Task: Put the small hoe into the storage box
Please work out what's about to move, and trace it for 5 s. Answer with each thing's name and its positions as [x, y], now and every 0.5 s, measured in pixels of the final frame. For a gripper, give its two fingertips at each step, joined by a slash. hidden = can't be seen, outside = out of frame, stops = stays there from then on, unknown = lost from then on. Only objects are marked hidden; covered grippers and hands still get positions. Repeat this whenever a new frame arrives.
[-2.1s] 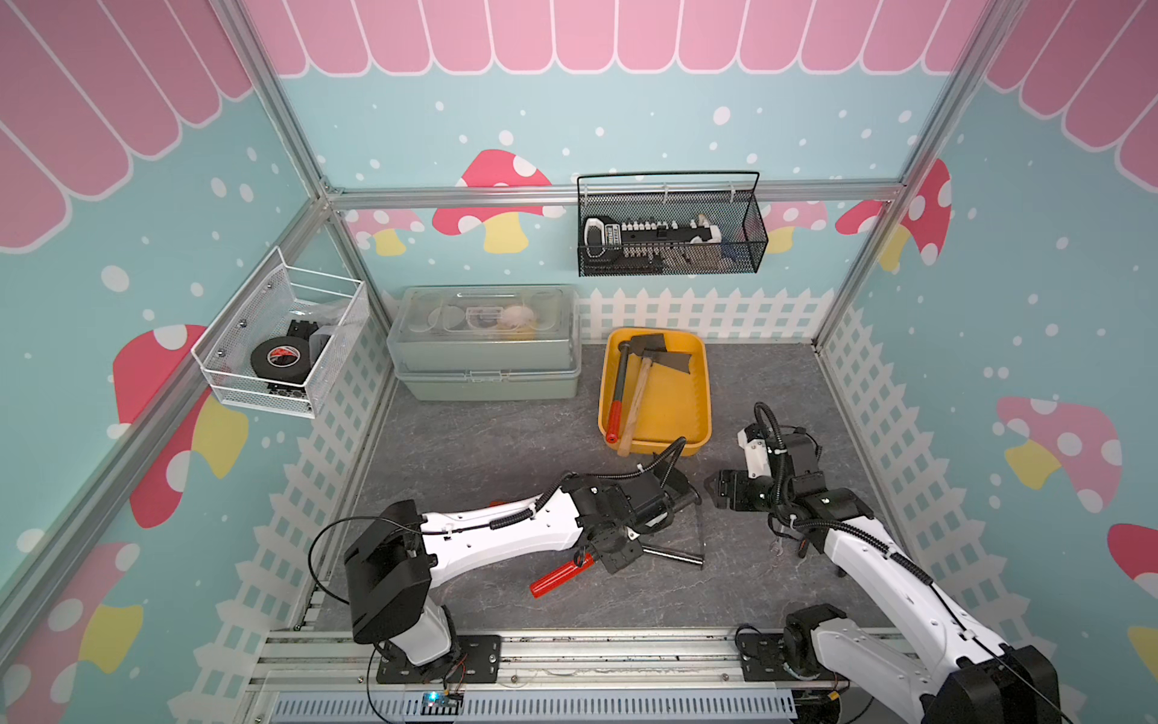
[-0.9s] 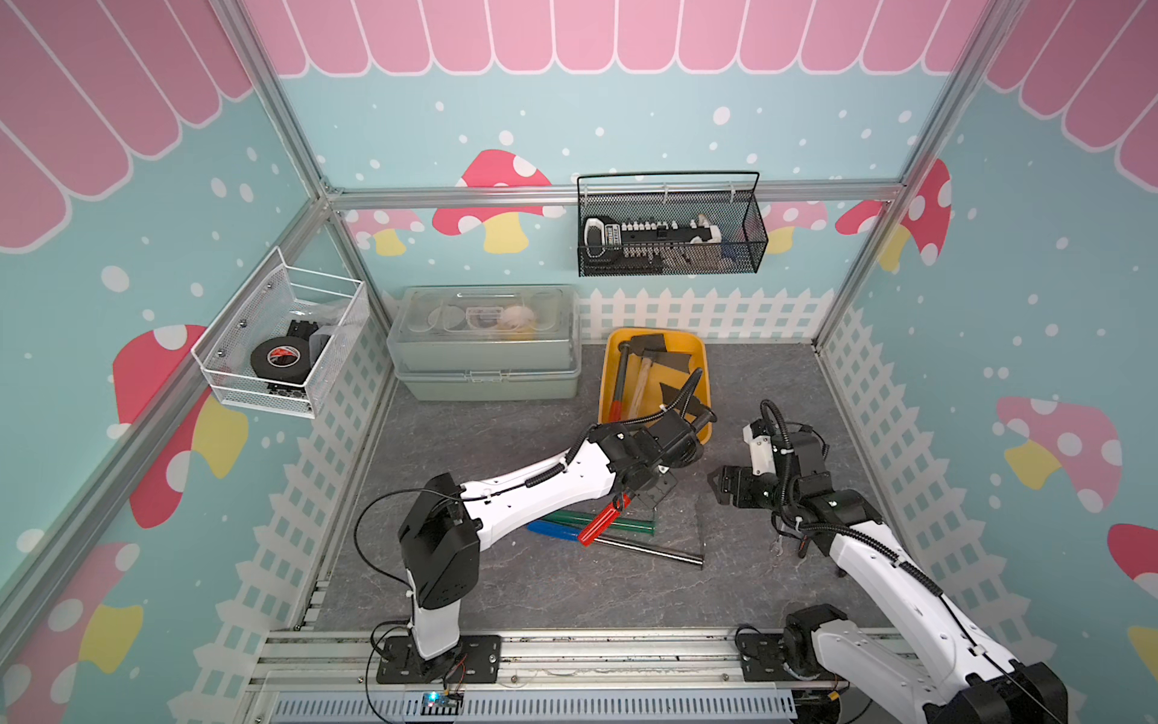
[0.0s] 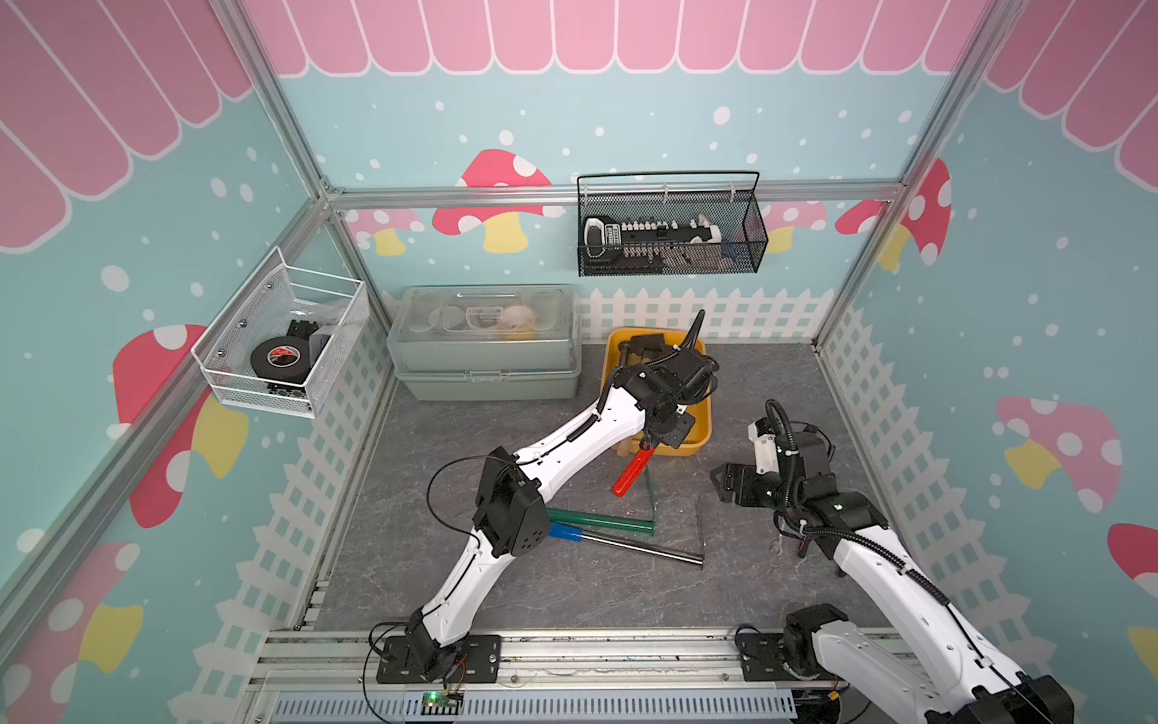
robot's left gripper: [663, 427]/[670, 431] [668, 418]/[675, 422] [658, 418]/[665, 421] [653, 418]/[660, 421] [649, 417]/[656, 421] [649, 419]/[655, 423] [645, 426]/[651, 430] [641, 435]/[646, 440] [637, 435]/[645, 440] [642, 429]/[649, 434] [647, 428]/[653, 431]

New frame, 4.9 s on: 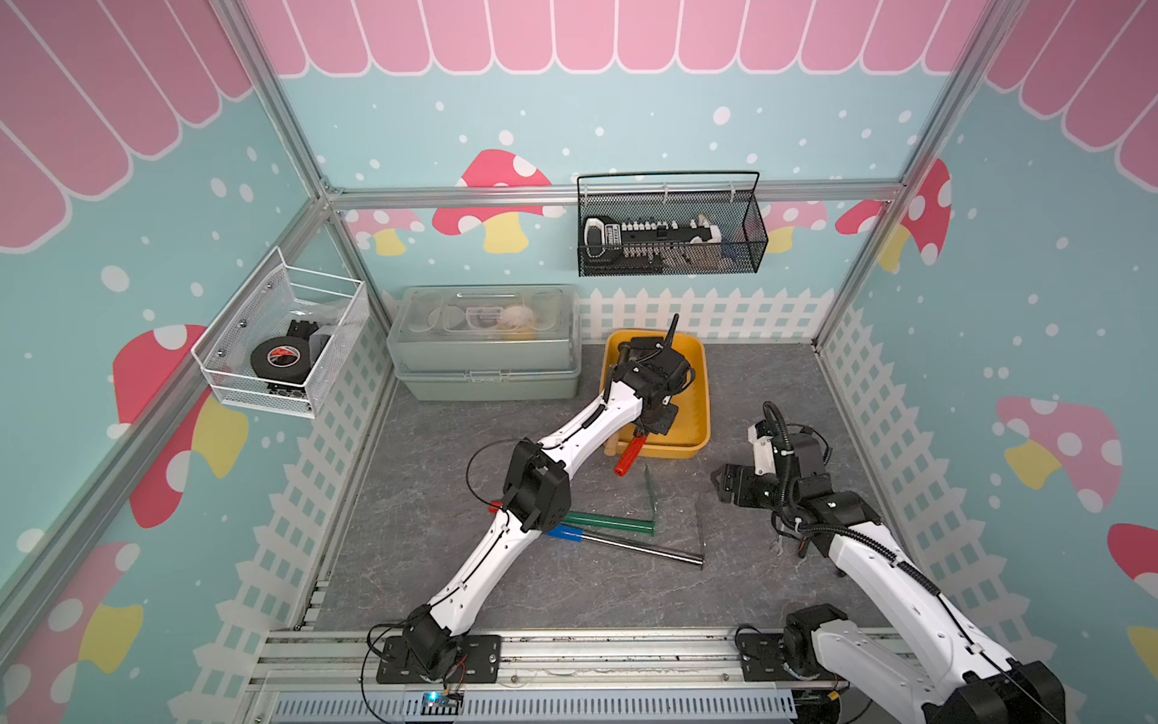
robot's left gripper: [645, 430]/[652, 433] [649, 421]/[656, 424] [651, 412]/[657, 415] [652, 405]/[658, 408] [650, 399]/[658, 403] [641, 401]/[659, 408] [635, 390]/[655, 399] [609, 426]/[629, 436] [578, 447]/[600, 458] [590, 489]/[609, 505] [603, 524]/[618, 545]
robot's right gripper: [712, 474]/[750, 477] [713, 475]/[751, 478] [714, 462]/[750, 469] [710, 452]/[745, 461] [710, 450]/[745, 459] [705, 438]/[736, 448] [697, 429]/[720, 437] [699, 431]/[711, 435] [703, 432]/[709, 434] [713, 444]/[719, 446] [705, 451]/[735, 459]

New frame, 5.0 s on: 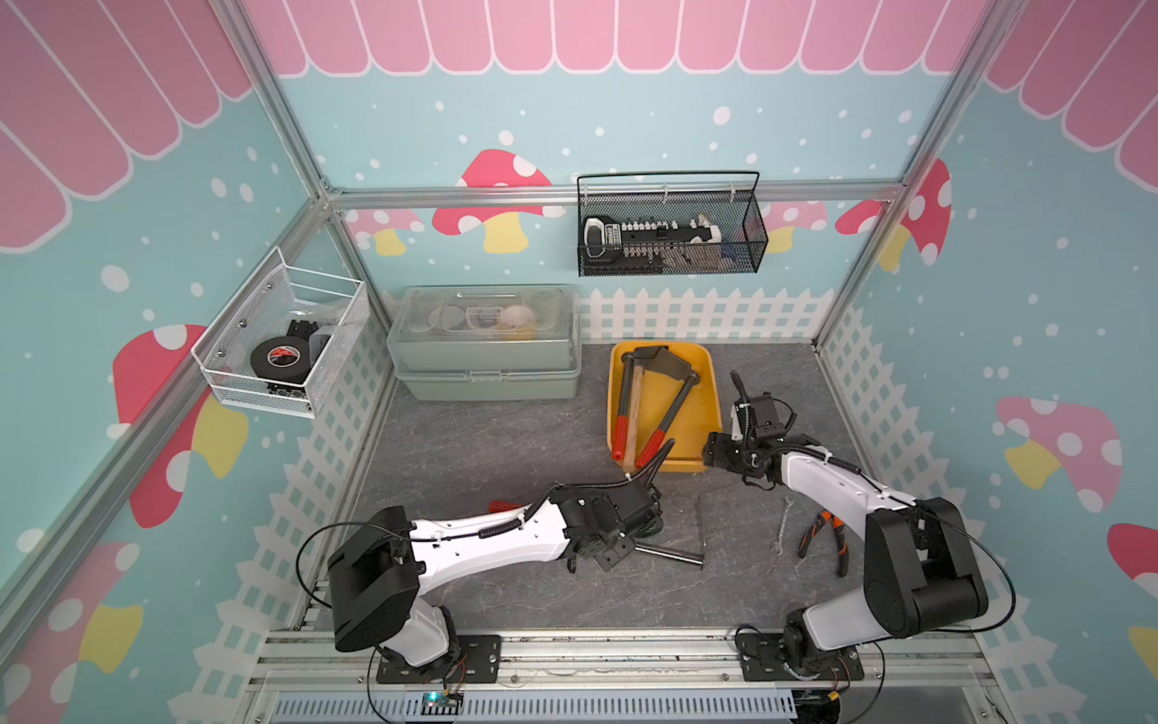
robot's left gripper: [603, 524]/[618, 545] [618, 545]/[630, 567] [626, 553]/[637, 574] [639, 553]/[646, 568] [654, 554]/[658, 563] [669, 554]/[669, 556] [672, 550]/[675, 557] [639, 538]/[646, 552] [605, 538]/[612, 551] [602, 542]/[610, 555] [614, 549]/[619, 558]
robot's right gripper: [705, 451]/[735, 459] [714, 443]/[750, 451] [728, 454]/[765, 464] [734, 457]/[771, 467] stops

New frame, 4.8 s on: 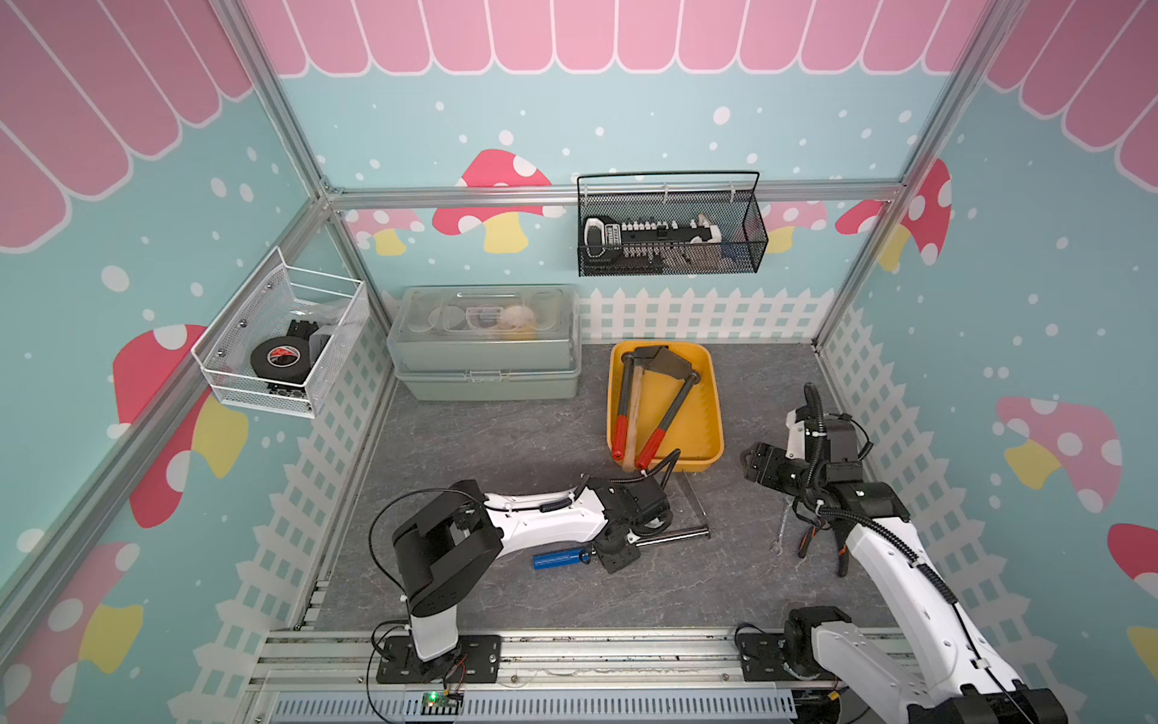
blue-handled steel hoe: [624, 536] [631, 539] [654, 543] [675, 544] [682, 542] [681, 542] [680, 542] [680, 538] [679, 535] [680, 532] [684, 526]
robot's left gripper: [611, 547]/[616, 557] [621, 554]/[625, 562] [641, 559]/[644, 566] [671, 556]/[674, 563] [669, 556]/[675, 568] [670, 557]/[674, 566] [670, 556]/[674, 563] [667, 551]/[671, 559] [670, 549]/[673, 557] [673, 543]/[677, 551] [678, 536]/[682, 544]
robot's right gripper: [743, 455]/[780, 467] [743, 455]/[780, 467] [744, 455]/[780, 467] [747, 454]/[784, 466] [750, 453]/[788, 466] [752, 453]/[790, 467] [752, 453]/[791, 467] [753, 453]/[792, 467] [759, 452]/[798, 466] stops

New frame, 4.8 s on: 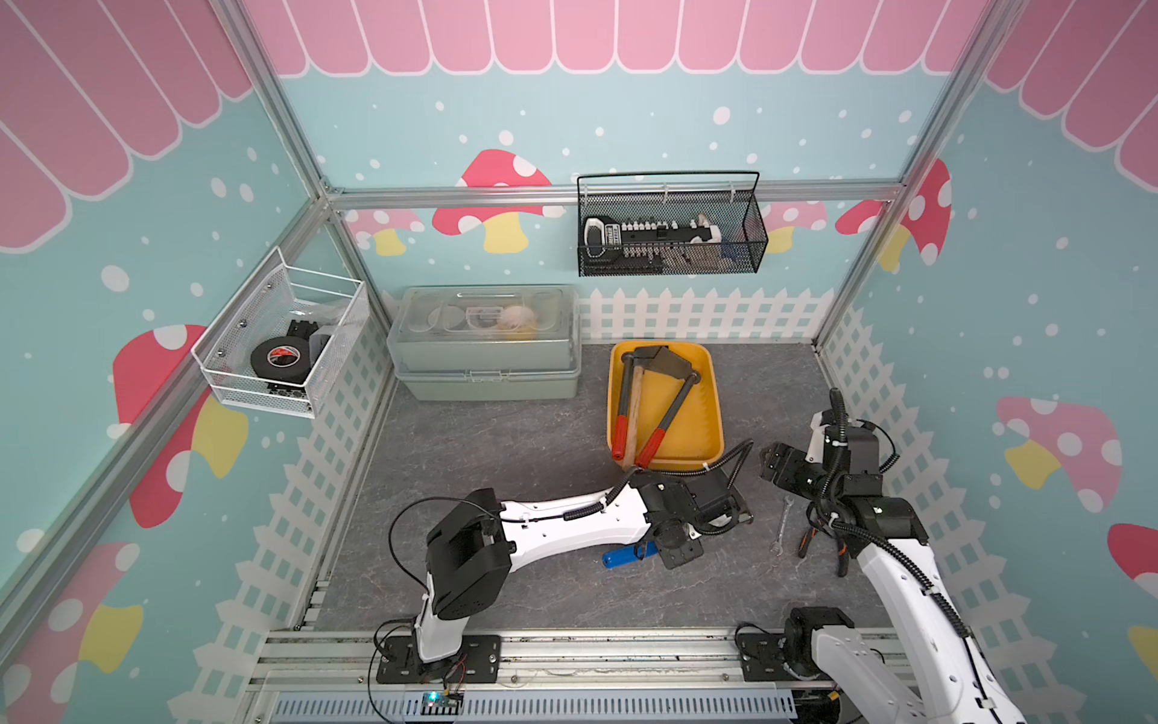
blue-handled steel hoe: [680, 527] [688, 524] [697, 521] [703, 520] [712, 521] [722, 522] stops
robot's left gripper: [676, 537]/[680, 545] [680, 534]/[684, 542] [690, 530]/[694, 538] [696, 529]/[700, 537] [703, 529]/[707, 536] [715, 535]/[719, 542] [716, 540]/[720, 547] [715, 545]/[720, 552] [714, 546]/[724, 560] [709, 548]/[721, 562] [695, 557]/[707, 570]
robot's right gripper: [763, 452]/[803, 468] [757, 461]/[795, 477] [737, 490]/[763, 514] [732, 507]/[749, 537] [728, 501]/[739, 532] [728, 500]/[735, 528] [730, 508]/[733, 524] stops

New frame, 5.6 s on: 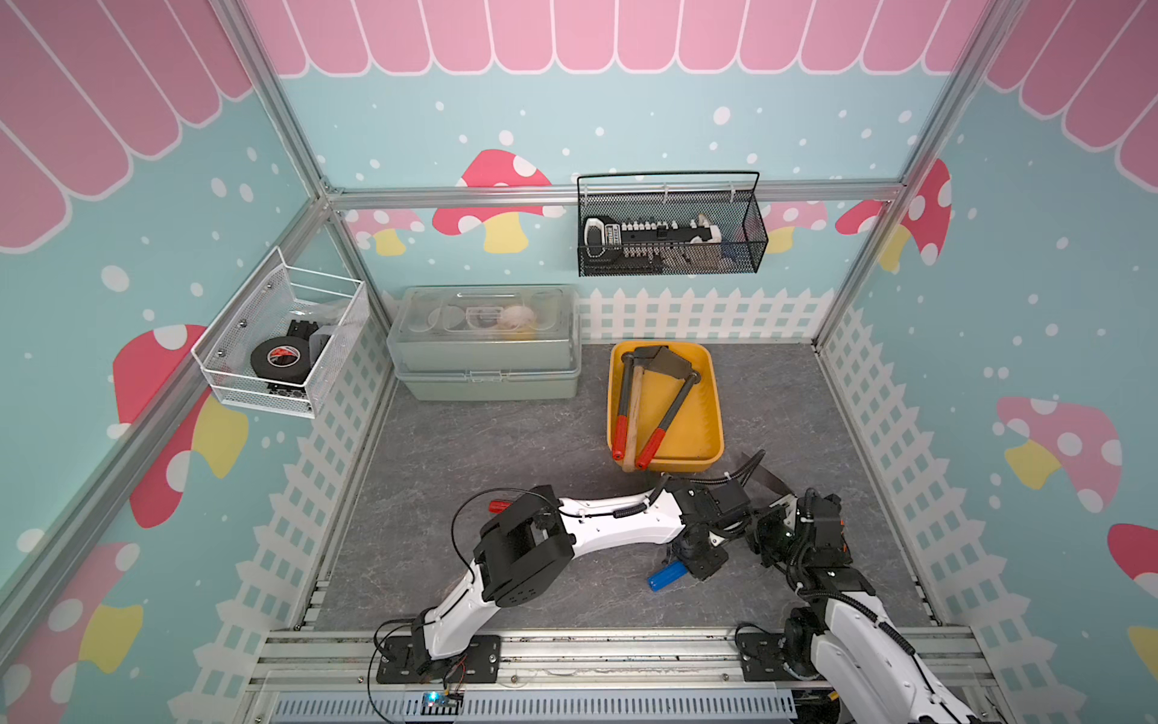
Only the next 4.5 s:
blue-handled steel hoe: [724, 530] [723, 524] [722, 518] [726, 512] [731, 505] [735, 490] [736, 462] [726, 435] [694, 410] [677, 398]
robot's left gripper: [697, 561]/[704, 570] [697, 553]/[705, 561] [695, 542]/[703, 551] [698, 535]/[705, 544] [709, 525]/[716, 535] [716, 515]/[723, 524] [718, 479]/[725, 488] [706, 450]/[714, 458] [674, 426]/[683, 432] [667, 413]/[676, 418]
robot's right gripper: [737, 509]/[739, 517] [740, 499]/[743, 513] [741, 488]/[746, 512] [748, 489]/[753, 515] [751, 493]/[758, 521] [757, 487]/[764, 514] [761, 479]/[769, 506] [755, 481]/[767, 509] [754, 468]/[773, 493] [754, 466]/[775, 489]

